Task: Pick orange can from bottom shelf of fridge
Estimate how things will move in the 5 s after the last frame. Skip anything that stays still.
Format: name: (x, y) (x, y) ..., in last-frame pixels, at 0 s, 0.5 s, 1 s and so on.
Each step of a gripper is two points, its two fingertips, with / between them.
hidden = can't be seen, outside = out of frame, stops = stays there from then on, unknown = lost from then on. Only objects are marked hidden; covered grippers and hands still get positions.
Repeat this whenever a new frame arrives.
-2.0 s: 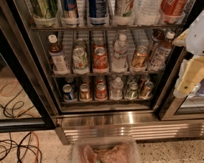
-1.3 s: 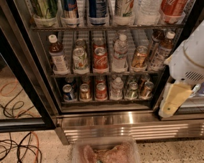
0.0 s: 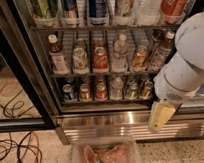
robot gripper with yellow fingers: (153, 131)/(155, 80) (145, 140)/(148, 90) (137, 149)/(140, 101) (127, 157)/(132, 111) (114, 162)/(122, 122) (109, 162)/(118, 124) (105, 161)/(119, 127) (103, 155)/(123, 128) (102, 149)/(124, 126) (98, 144)/(121, 123) (91, 139)/(114, 121)

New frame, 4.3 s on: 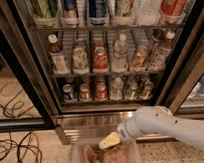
robot gripper with yellow fingers: (100, 146)/(123, 124) (94, 141)/(116, 122) (89, 138)/(111, 120) (86, 135)/(108, 119) (83, 133)/(104, 118) (77, 128)/(98, 115) (74, 124)/(95, 113) (72, 123)/(94, 112) (70, 119)/(94, 109) (69, 116)/(95, 105) (68, 113)/(96, 102)

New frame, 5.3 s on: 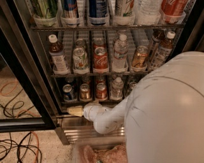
robot gripper with yellow fingers: (68, 110)/(96, 100) (68, 107)/(96, 98) (70, 104)/(96, 96) (73, 102)/(95, 95) (75, 100)/(95, 94) (76, 97)/(94, 92) (76, 94)/(94, 89) (77, 93)/(94, 89) (78, 93)/(93, 89) (79, 92)/(93, 89) (80, 92)/(93, 89)

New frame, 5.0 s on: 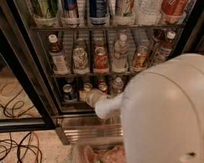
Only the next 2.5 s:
orange can: (87, 91) (85, 95) (83, 99) (79, 104) (76, 108) (76, 109)
orange can: (86, 83) (86, 85) (86, 87) (85, 90) (85, 92) (85, 92)
robot gripper with yellow fingers: (80, 92)/(93, 89) (78, 96)/(91, 93) (76, 101)/(90, 97) (72, 108)/(86, 102) (69, 112)/(83, 106) (69, 113)/(83, 106)

